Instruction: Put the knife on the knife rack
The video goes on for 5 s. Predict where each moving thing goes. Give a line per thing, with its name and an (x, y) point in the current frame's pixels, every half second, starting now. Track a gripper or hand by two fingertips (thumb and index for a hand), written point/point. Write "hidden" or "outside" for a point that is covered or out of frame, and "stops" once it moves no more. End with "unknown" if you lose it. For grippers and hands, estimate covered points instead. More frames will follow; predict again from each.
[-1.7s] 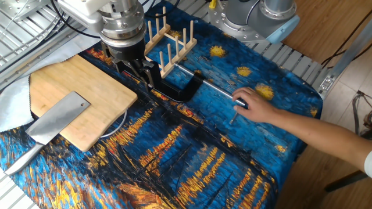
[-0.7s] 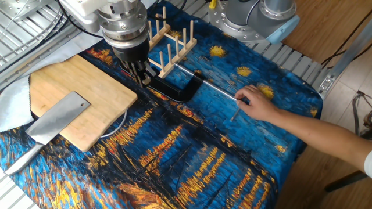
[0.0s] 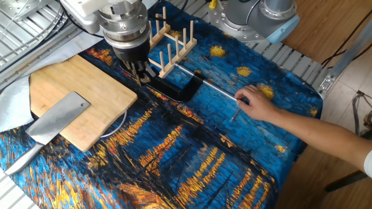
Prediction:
gripper: (143, 81)/(143, 81) (143, 80)/(142, 80) (142, 80)/(142, 80) (142, 79)/(141, 79) (141, 80)/(141, 79) (139, 83)/(139, 83) (140, 86)/(140, 86) (139, 86)/(139, 86) (137, 85)/(137, 84) stops

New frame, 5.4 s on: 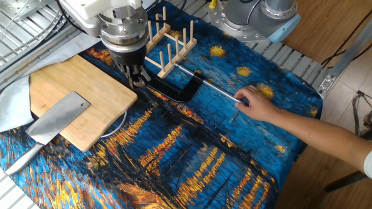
human hand: (236, 104)/(235, 98) (235, 108)/(234, 101) (232, 121)/(231, 115) (233, 123)/(230, 119) (232, 122)/(230, 119) (232, 121)/(229, 119) (231, 120)/(229, 118) (232, 118)/(231, 114) (232, 118)/(232, 101) (238, 111)/(235, 96) (248, 101)/(241, 98)

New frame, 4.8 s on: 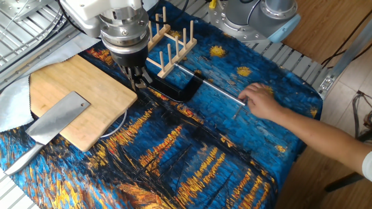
human hand: (248, 102)/(239, 98) (249, 100)/(242, 98) (238, 105)/(233, 93) (234, 113)/(230, 92) (233, 117)/(229, 92) (233, 116)/(229, 92) (233, 116)/(229, 92) (233, 116)/(229, 92) (233, 117)/(229, 94) (233, 121)/(228, 103) (236, 131)/(233, 123)
gripper: (138, 86)/(138, 85) (138, 86)/(138, 86) (138, 85)/(137, 85) (139, 85)/(138, 85) (137, 89)/(137, 89) (137, 93)/(137, 93) (136, 93)/(136, 93) (134, 94)/(134, 94) (134, 93)/(134, 92) stops

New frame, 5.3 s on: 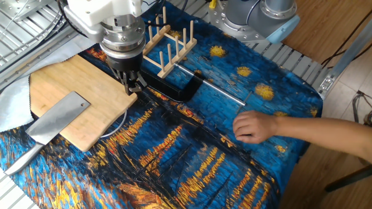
human hand: (237, 138)/(235, 135) (240, 136)/(235, 134) (241, 135)/(235, 134) (241, 134)/(234, 134) (238, 137)/(232, 135) (229, 143)/(228, 138) (223, 148)/(222, 143) (216, 153)/(215, 147) (212, 156)/(212, 151) stops
gripper: (130, 91)/(130, 91) (131, 92)/(131, 92) (134, 95)/(134, 95) (130, 100)/(128, 99) (114, 121)/(111, 119) (117, 128)/(112, 124) (114, 133)/(109, 129) (96, 145)/(92, 142) (87, 147)/(84, 145) (70, 142)/(64, 138) (46, 136)/(38, 131)

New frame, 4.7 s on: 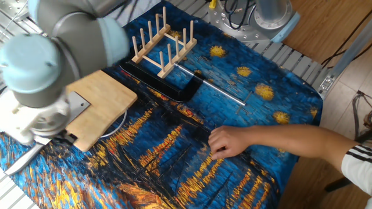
gripper: (63, 141)/(56, 136) (40, 132)/(30, 126) (40, 122)/(30, 116) (39, 122)/(31, 115) (24, 117)/(15, 110) (13, 112)/(5, 105) (14, 114)/(6, 109) (16, 123)/(8, 118) (22, 131)/(15, 126) (32, 143)/(26, 137) (39, 157)/(33, 150)

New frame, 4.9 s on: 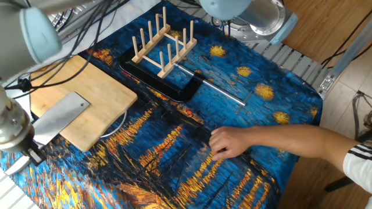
human hand: (212, 159)/(213, 153) (212, 159)/(213, 153) (212, 159)/(213, 153) (212, 159)/(212, 153) (212, 159)/(212, 153) (212, 159)/(213, 153) (212, 155)/(209, 153) (211, 150)/(204, 153) (211, 151)/(205, 154) stops
gripper: (39, 157)/(34, 150) (31, 150)/(24, 143) (32, 152)/(25, 145) (40, 163)/(34, 157) (46, 165)/(38, 157) (52, 162)/(43, 155) (54, 159)/(45, 152) (54, 155)/(45, 148) (55, 151)/(46, 144) (55, 147)/(46, 140) (54, 144)/(46, 137)

